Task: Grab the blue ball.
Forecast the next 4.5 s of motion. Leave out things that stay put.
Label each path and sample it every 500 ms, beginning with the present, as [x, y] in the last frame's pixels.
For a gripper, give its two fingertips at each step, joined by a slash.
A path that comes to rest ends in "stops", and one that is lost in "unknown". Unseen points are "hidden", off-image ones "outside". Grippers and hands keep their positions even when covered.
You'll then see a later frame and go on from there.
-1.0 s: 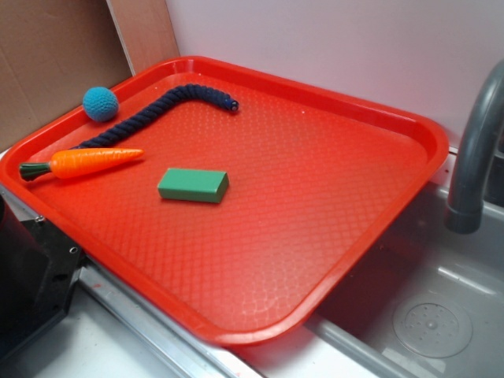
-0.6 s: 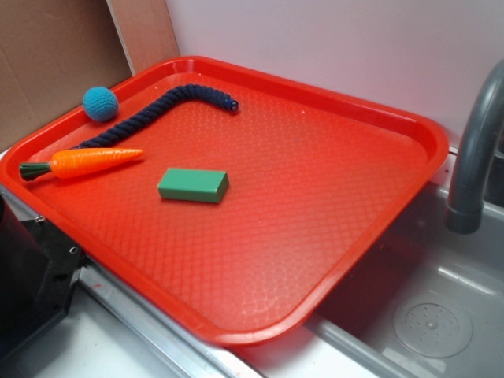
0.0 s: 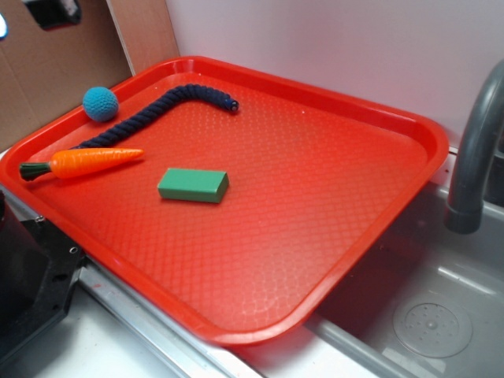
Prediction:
blue crochet ball: [101, 104] [101, 104] [101, 104] [101, 104] [101, 105] [101, 106] [99, 107] [95, 107] [83, 101] [85, 63]
robot's right gripper: [6, 39]/[65, 27] [40, 64]/[97, 50] [33, 73]/[88, 60] [32, 73]/[88, 60] [76, 96]/[129, 83] [87, 115]/[136, 106] [81, 117]/[130, 109] [74, 121]/[104, 117] [72, 107]/[95, 106] [85, 67]/[109, 72]

